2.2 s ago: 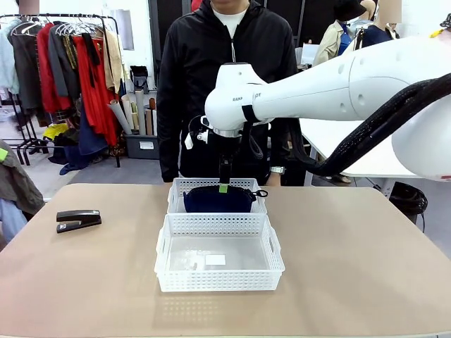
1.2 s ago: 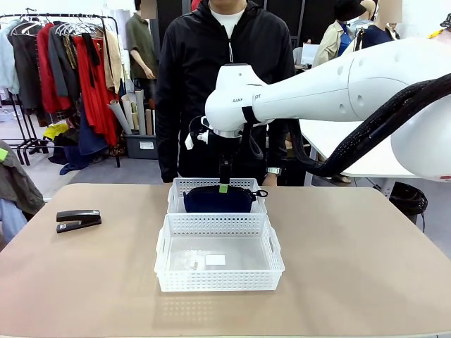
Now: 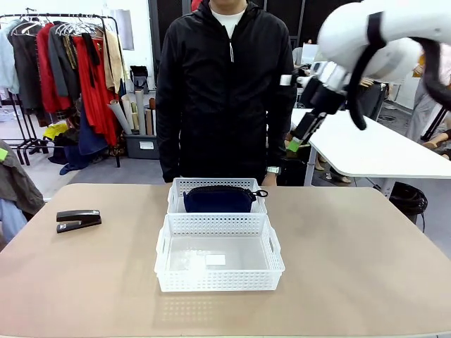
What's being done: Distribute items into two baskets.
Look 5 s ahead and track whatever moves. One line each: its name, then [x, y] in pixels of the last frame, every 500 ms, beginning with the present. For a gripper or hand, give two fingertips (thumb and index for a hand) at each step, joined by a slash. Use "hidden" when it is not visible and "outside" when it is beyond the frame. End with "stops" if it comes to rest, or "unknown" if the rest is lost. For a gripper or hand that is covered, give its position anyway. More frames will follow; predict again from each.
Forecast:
hand on the left: [178, 196]/[173, 204] [179, 196]/[174, 203] [179, 194]/[174, 202] [172, 181]/[166, 185] [152, 163]/[138, 162] [125, 175]/[98, 187] [135, 173]/[109, 183] [134, 173]/[108, 183] [132, 173]/[106, 184] [129, 176]/[104, 188] [128, 178]/[102, 191]
hand on the right: [261, 195]/[265, 204] [261, 195]/[265, 203] [261, 195]/[265, 203] [260, 195]/[264, 204] [261, 196]/[265, 204] [266, 195]/[270, 203] [279, 195]/[283, 203] [279, 195]/[283, 204] [273, 196]/[277, 204] [263, 197]/[267, 205] [263, 198]/[267, 206]
robot's left gripper: [3, 158]/outside [3, 158]/outside [3, 158]/outside [3, 158]/outside [3, 158]/outside [3, 158]/outside [3, 158]/outside [3, 158]/outside [3, 158]/outside [29, 163]/[11, 164] [60, 174]/[45, 170]
robot's right gripper: [303, 143]/[291, 149] [347, 161]/[334, 164] [385, 172]/[373, 171] [401, 179]/[392, 176] stops

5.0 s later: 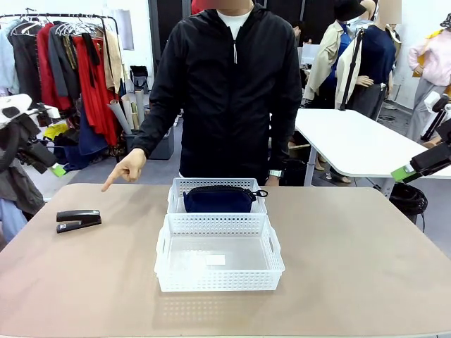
black stapler: [79, 221] [79, 221] [79, 221] [79, 221] [79, 221] [79, 221] [79, 221] [79, 221] [79, 221] [74, 210] [63, 189]
hand on the left: [128, 178]/[102, 191] [128, 178]/[102, 191] [128, 179]/[102, 192] [127, 180]/[101, 194] [126, 181]/[101, 195] [126, 181]/[101, 194] [127, 179]/[103, 193] [141, 173]/[123, 181] [167, 175]/[159, 178] [182, 190]/[177, 197] [187, 193]/[182, 200]
robot's left gripper: [60, 174]/[45, 170] [72, 186]/[63, 176] [73, 200]/[69, 187] [74, 213]/[73, 196] [78, 222]/[78, 205] [82, 227]/[82, 210] [83, 227]/[83, 214] [83, 225]/[83, 219] [83, 225]/[83, 219] [79, 216]/[80, 211] [67, 192]/[68, 186]

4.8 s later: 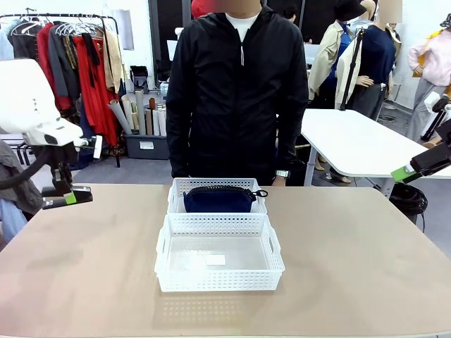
black stapler: [67, 196] [57, 177] [59, 179] [59, 179] [59, 179] [59, 179] [59, 179] [68, 182] [84, 187] [102, 193] [130, 202]
hand on the left: [186, 192]/[181, 199] [188, 194]/[183, 201] [192, 191]/[187, 198] [207, 181]/[202, 190] [228, 177]/[222, 194] [231, 189]/[225, 208] [229, 186]/[221, 205] [226, 186]/[218, 205] [224, 187]/[216, 206] [222, 189]/[215, 208] [225, 191]/[218, 211]
hand on the right: [270, 198]/[274, 206] [270, 199]/[274, 207] [270, 199]/[274, 207] [271, 198]/[275, 207] [271, 197]/[276, 205] [276, 194]/[280, 203] [280, 195]/[284, 203] [277, 196]/[281, 204] [272, 196]/[276, 205] stops
robot's left gripper: [72, 201]/[72, 195] [63, 182]/[63, 176] [65, 184]/[65, 177] [65, 183]/[65, 177] [65, 183]/[65, 177] [65, 183]/[65, 177] [65, 183]/[65, 177] [67, 184]/[68, 178] [81, 187]/[81, 181] [107, 197]/[106, 190] [138, 207]/[137, 200]

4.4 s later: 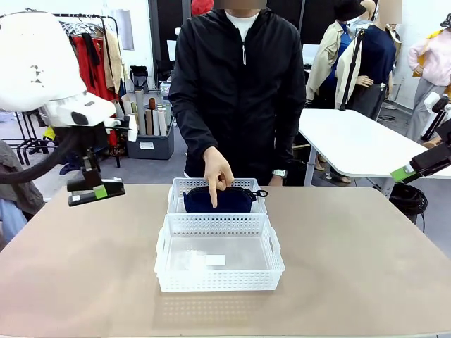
black stapler: [96, 191] [124, 200] [153, 209] [182, 218] [196, 228] [209, 238] [214, 247] [215, 254] [215, 257] stops
hand on the left: [222, 188]/[215, 208] [224, 191]/[218, 211] [227, 193]/[220, 213] [229, 196]/[223, 216] [229, 192]/[223, 212] [229, 187]/[223, 207] [175, 177]/[167, 186] [182, 184]/[176, 192] [190, 190]/[185, 197] [186, 190]/[182, 198] [183, 190]/[178, 198]
hand on the right: [267, 197]/[271, 206] [268, 198]/[272, 206] [269, 198]/[274, 207] [271, 199]/[275, 207] [273, 199]/[277, 207] [274, 199]/[279, 208] [277, 200]/[281, 209] [281, 199]/[285, 207] [279, 196]/[283, 205] [273, 193]/[277, 202] [266, 191]/[271, 199]
robot's left gripper: [102, 195]/[101, 188] [132, 205]/[130, 197] [160, 216]/[159, 208] [188, 224]/[187, 215] [208, 228]/[207, 220] [218, 242]/[217, 234] [220, 252]/[219, 243] [222, 261]/[221, 253] [221, 260]/[220, 251] [221, 252]/[218, 231] [221, 249]/[217, 226]

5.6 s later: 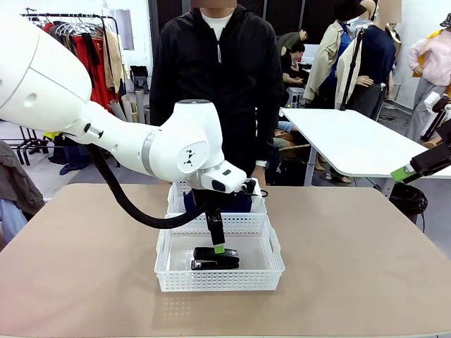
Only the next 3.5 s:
robot's left gripper: [221, 250]/[217, 227] [221, 250]/[217, 227] [210, 220]/[202, 202] [162, 181]/[152, 171] [107, 166]/[97, 162] [77, 159]/[68, 158] [64, 166]/[60, 163] [65, 166]/[60, 164]

